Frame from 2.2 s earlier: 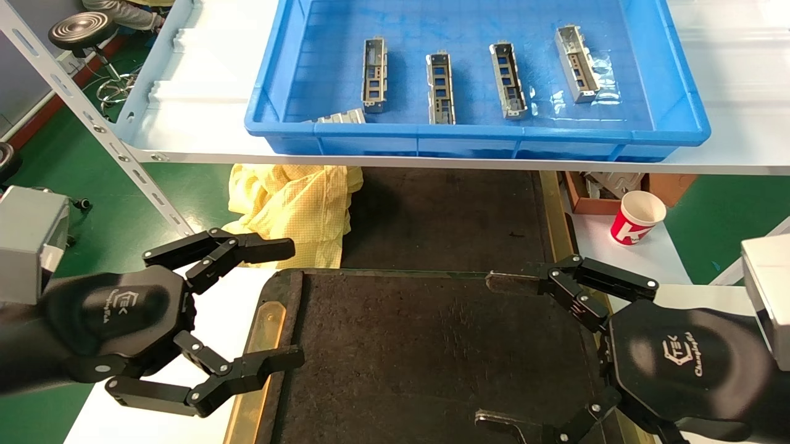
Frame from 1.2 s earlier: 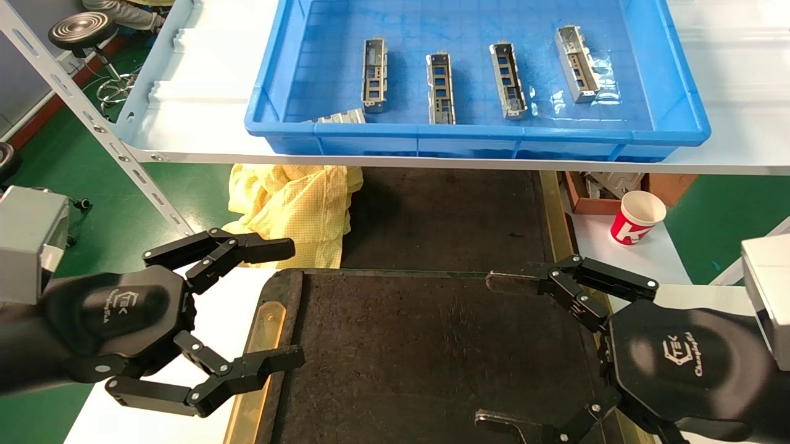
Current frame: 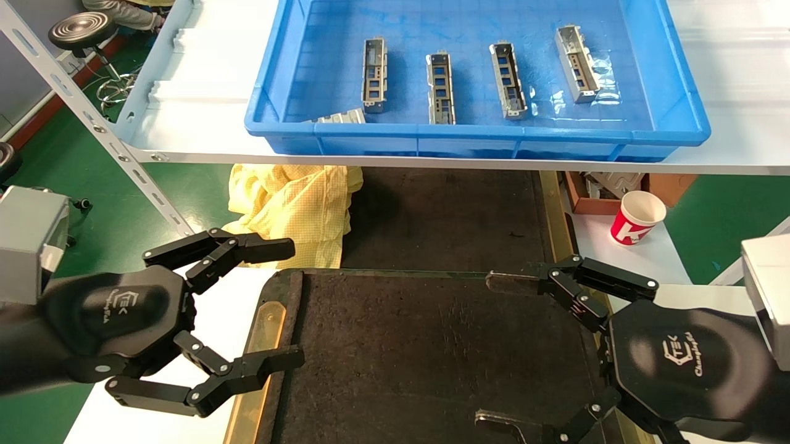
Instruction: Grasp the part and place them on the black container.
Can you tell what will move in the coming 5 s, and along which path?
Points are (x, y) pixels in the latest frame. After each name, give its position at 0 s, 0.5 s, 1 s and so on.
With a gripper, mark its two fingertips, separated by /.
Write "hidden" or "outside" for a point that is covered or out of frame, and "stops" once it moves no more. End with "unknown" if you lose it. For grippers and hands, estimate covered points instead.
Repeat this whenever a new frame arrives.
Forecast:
slotted metal part: (576, 63) (576, 63) (576, 63) (576, 63) (576, 63) (576, 63) (576, 63) (576, 63) (576, 64) (573, 64) (562, 56)
left gripper: (293, 248)/(302, 355) (298, 250)/(307, 349) (311, 263)/(318, 326) (317, 282)/(320, 302) (317, 287)/(318, 297) (316, 287)/(318, 297) (317, 287)/(318, 297) (316, 287)/(317, 297) (317, 286)/(318, 299) (314, 274)/(318, 312) (306, 258)/(315, 334)
right gripper: (488, 281)/(476, 419) (488, 281)/(476, 419) (488, 281)/(476, 419) (533, 69)/(497, 144) (578, 1)/(528, 23) (590, 38)/(538, 59) (589, 38)/(534, 58) (592, 44)/(537, 63) (585, 50)/(541, 66) (576, 50)/(547, 61) (559, 39)/(542, 46)

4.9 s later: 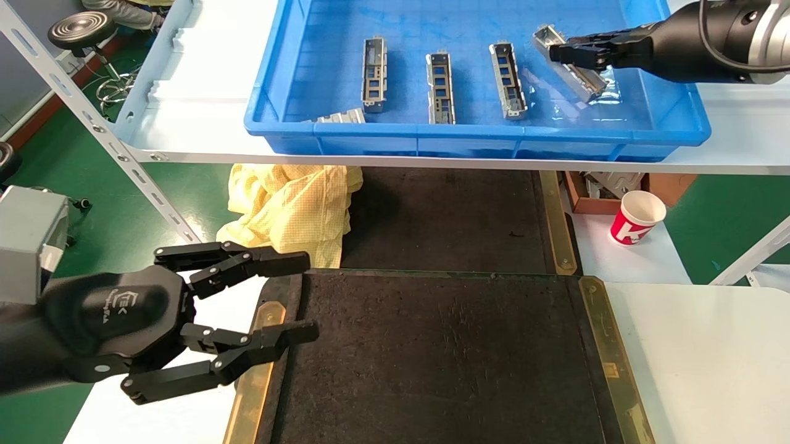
slotted metal part: (569, 63) (533, 27) (486, 124) (438, 222) (394, 303) (366, 320) (351, 320) (338, 316) stops
left gripper: (309, 260)/(317, 329) (296, 249)/(306, 350) stops
right gripper: (568, 46)/(551, 53) (526, 11)/(510, 17) (477, 108)/(466, 122) (429, 206)/(422, 227) (384, 288)/(382, 314) (355, 307)/(354, 330) (341, 308)/(339, 329) (330, 305)/(328, 325) (327, 302)/(324, 324) (329, 299)/(326, 325) (328, 284)/(321, 326)

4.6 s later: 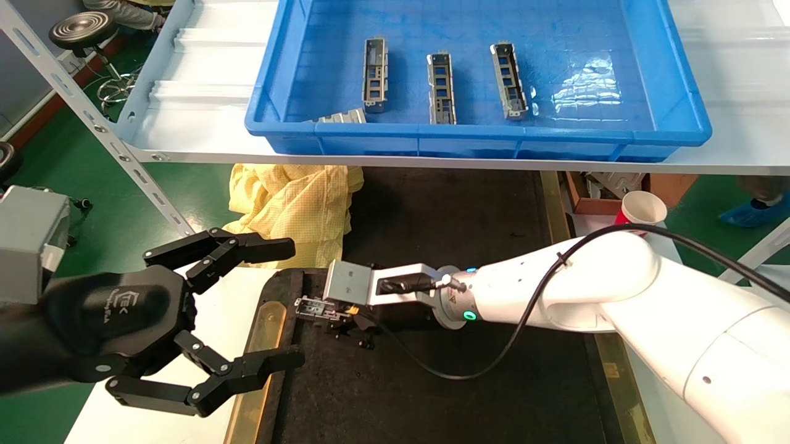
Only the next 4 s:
right gripper: (330, 298)/(326, 326) (328, 281)/(319, 326) (325, 264)/(313, 327) (339, 252)/(319, 327) (363, 246)/(335, 328) (416, 250)/(391, 349) (453, 261)/(434, 378) (475, 274)/(462, 407) (489, 282)/(479, 424)

